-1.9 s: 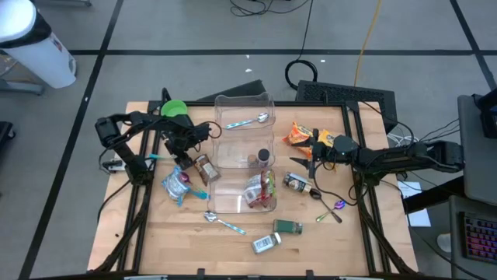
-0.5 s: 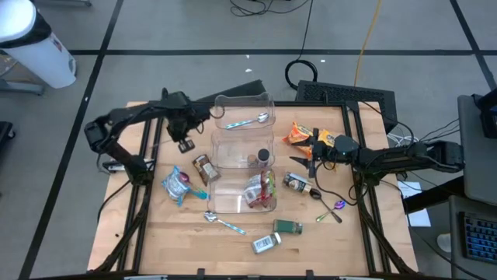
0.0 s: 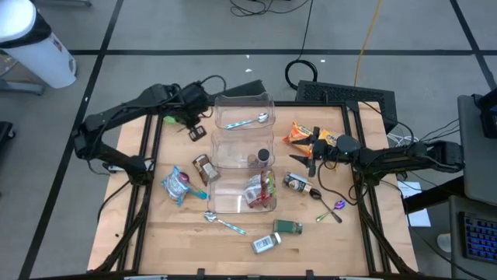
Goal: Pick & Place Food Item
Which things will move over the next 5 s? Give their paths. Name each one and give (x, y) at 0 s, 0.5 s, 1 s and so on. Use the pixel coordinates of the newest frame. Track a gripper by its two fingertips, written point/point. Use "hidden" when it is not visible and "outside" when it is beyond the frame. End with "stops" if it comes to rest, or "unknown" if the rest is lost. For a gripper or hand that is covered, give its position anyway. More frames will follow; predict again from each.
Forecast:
teal-handled spoon: (186, 127) (205, 136) (224, 145) (238, 147) (237, 130) hidden (241, 112) (242, 116) (244, 119) (244, 122) (241, 125)
robot's left gripper: (198, 121)/(198, 122) (252, 125)/(252, 125) (253, 169)/(253, 169) (249, 141)/(249, 141) (242, 112)/(242, 112) (243, 100)/(243, 100) (246, 109)/(246, 109) (243, 110)/(243, 111) (244, 118)/(244, 118) (244, 120)/(244, 121) (243, 119)/(245, 123)
robot's right gripper: (289, 155)/(291, 143) (290, 154)/(290, 143) (290, 164)/(290, 152) (291, 169)/(290, 157) (289, 163)/(291, 151) (289, 158)/(292, 148) stops

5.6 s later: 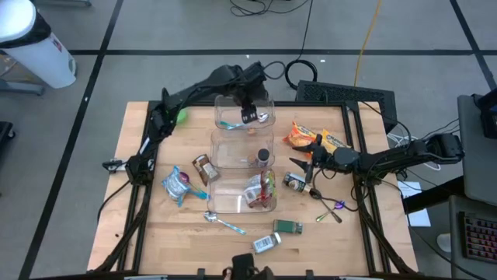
robot's left gripper: (249, 103)/(252, 113) (241, 126)/(241, 134) (227, 145)/(228, 154) (224, 155)/(226, 164) (234, 154)/(235, 162) (248, 159)/(250, 167) (258, 154)/(260, 164) (260, 146)/(261, 156) (257, 136)/(256, 145) (251, 126)/(250, 135) (250, 123)/(249, 133)
robot's right gripper: (289, 158)/(292, 149) (290, 162)/(293, 153) (290, 164)/(292, 155) (289, 162)/(292, 154) (289, 166)/(291, 157) (296, 158)/(298, 149) (305, 147)/(307, 137) (312, 138)/(313, 129) (318, 138)/(317, 130) (322, 141)/(322, 134) (323, 142)/(323, 138)

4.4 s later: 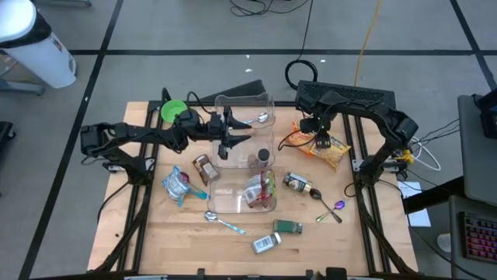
yellow snack bag: (330, 149) (330, 149) (327, 146) (321, 140) (317, 138) (313, 142) (308, 146) (307, 148) (307, 151) stops
robot's left gripper: (251, 127)/(250, 137) (250, 122)/(249, 132) (250, 126)/(249, 135) (255, 144)/(253, 153) (262, 151)/(263, 160) (263, 130)/(266, 140) (268, 131)/(273, 143) (261, 138)/(264, 150) (262, 151)/(263, 162) (269, 150)/(268, 161) (268, 144)/(266, 154)
robot's right gripper: (322, 141)/(321, 133) (323, 143)/(323, 137) (326, 136)/(326, 136) (322, 128)/(322, 128) (323, 135)/(323, 135) (313, 140)/(313, 140) (314, 140)/(314, 139) (298, 132)/(298, 130) (298, 134)/(298, 126) (302, 137)/(301, 126) (304, 140)/(303, 131)

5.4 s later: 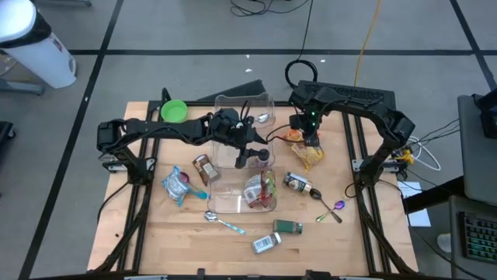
yellow snack bag: (308, 152) (305, 147) (297, 146) (287, 151) (281, 149) (280, 146) (280, 144) (279, 142) (273, 141) (252, 135) (247, 146)
robot's left gripper: (268, 144)/(266, 154) (268, 144)/(266, 154) (261, 131)/(260, 142) (263, 131)/(266, 144) (275, 140)/(281, 153) (279, 146)/(285, 158) (277, 141)/(283, 152) (280, 143)/(280, 144) (276, 138)/(276, 138) (250, 132)/(250, 132) (234, 157)/(234, 157)
robot's right gripper: (306, 141)/(306, 134) (308, 138)/(308, 138) (309, 135)/(309, 135) (295, 140)/(295, 140) (285, 149)/(285, 149) (285, 152)/(285, 152) (283, 151)/(283, 151) (282, 151)/(282, 151) (280, 146)/(279, 143) (285, 145)/(283, 135) (297, 159)/(295, 145)

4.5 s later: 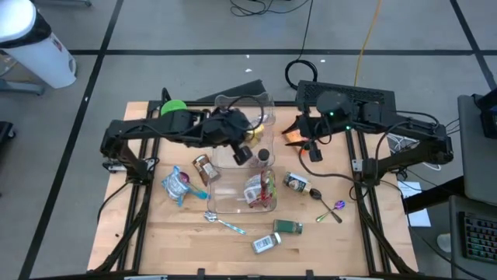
yellow snack bag: (252, 135) (247, 146) (243, 156) (243, 165) (246, 168) (247, 167) (244, 178) (236, 189) (239, 188) stops
robot's left gripper: (250, 132)/(250, 132) (234, 157)/(234, 157) (240, 165)/(240, 165) (243, 170)/(243, 170) (249, 170)/(249, 170) (249, 170)/(249, 170) (246, 176)/(246, 176) (234, 182)/(234, 182) (234, 178)/(234, 179) (238, 180)/(238, 180) (241, 180)/(242, 180)
robot's right gripper: (285, 145)/(283, 135) (297, 159)/(295, 145) (303, 158)/(302, 144) (311, 158)/(310, 144) stops

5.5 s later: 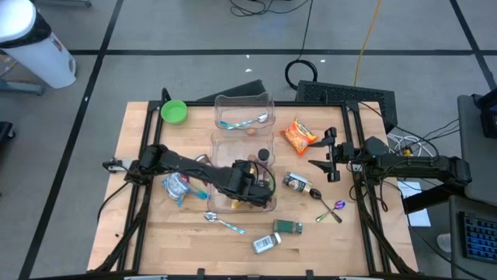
robot's left gripper: (242, 180)/(246, 181) (242, 169)/(250, 172) (244, 155)/(252, 162) (255, 182)/(262, 191) (262, 177)/(268, 185) (255, 166)/(259, 176) (250, 159)/(251, 168) (249, 146)/(251, 154) (247, 138)/(250, 146) (247, 140)/(250, 148) (246, 134)/(250, 142)
robot's right gripper: (309, 160)/(308, 146) (309, 160)/(308, 146) (309, 160)/(308, 146) (309, 160)/(308, 146) (309, 160)/(308, 146) (309, 160)/(308, 146) (309, 160)/(308, 146) (309, 160)/(308, 146) (309, 160)/(308, 146) (301, 152)/(302, 140) (295, 151)/(297, 139)

